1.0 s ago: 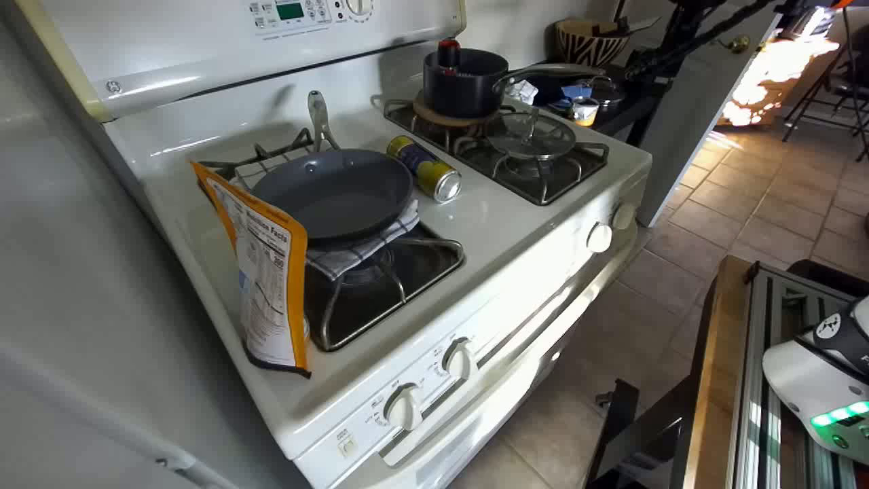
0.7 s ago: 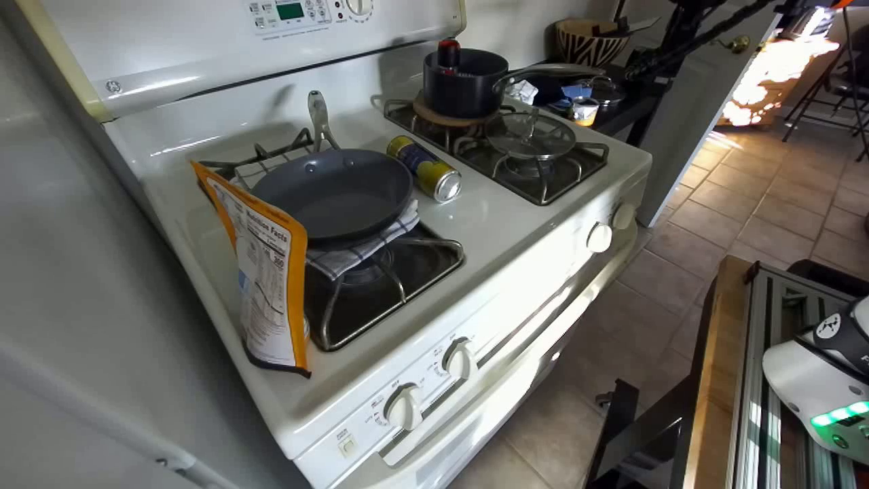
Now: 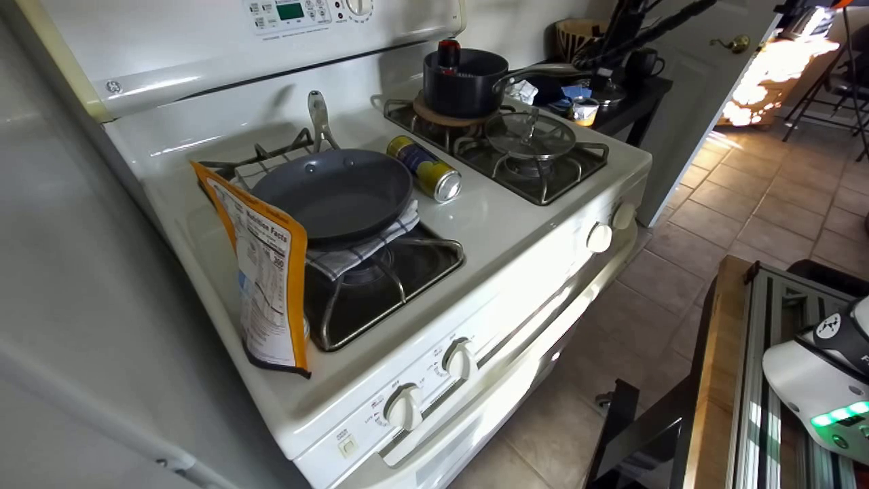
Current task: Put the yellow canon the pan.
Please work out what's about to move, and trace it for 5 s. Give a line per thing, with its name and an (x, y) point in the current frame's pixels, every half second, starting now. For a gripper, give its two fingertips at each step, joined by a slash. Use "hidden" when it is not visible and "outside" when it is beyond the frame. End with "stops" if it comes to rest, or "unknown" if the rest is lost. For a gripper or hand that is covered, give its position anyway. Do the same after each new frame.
yellow spray can: (424, 168) (424, 168) (424, 168) (424, 168) (423, 168) (422, 169) (420, 169) (421, 164) (434, 133) (429, 116) (377, 132)
gripper: (604, 58)/(597, 89) (511, 67)/(489, 86) (502, 68)/(476, 84) (485, 93)/(442, 102) (457, 138)/(415, 149) (441, 154)/(400, 168) (438, 169)/(405, 183) (432, 170)/(406, 181) (451, 137)/(425, 149) (450, 113)/(424, 127) (395, 131)/(366, 150)

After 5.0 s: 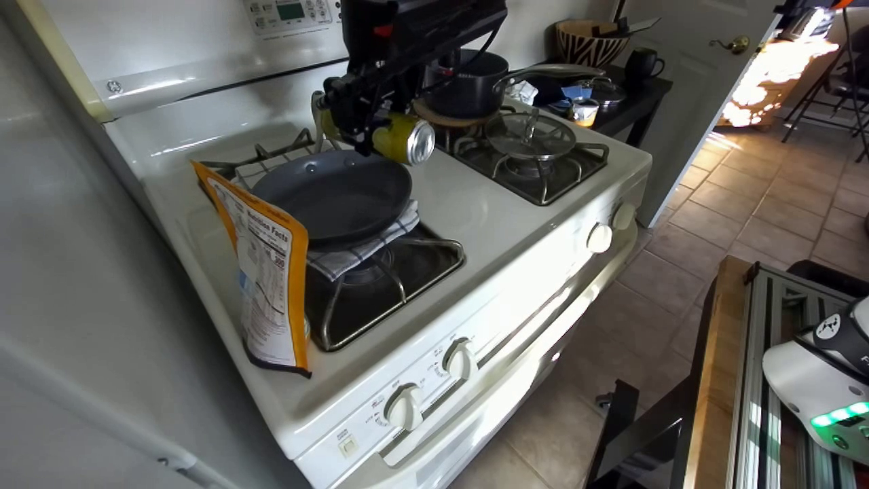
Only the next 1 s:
yellow spray can: (377, 132) (343, 154) (333, 179)
gripper: (395, 131)/(366, 150) (360, 154)/(331, 175) (350, 179)/(324, 202)

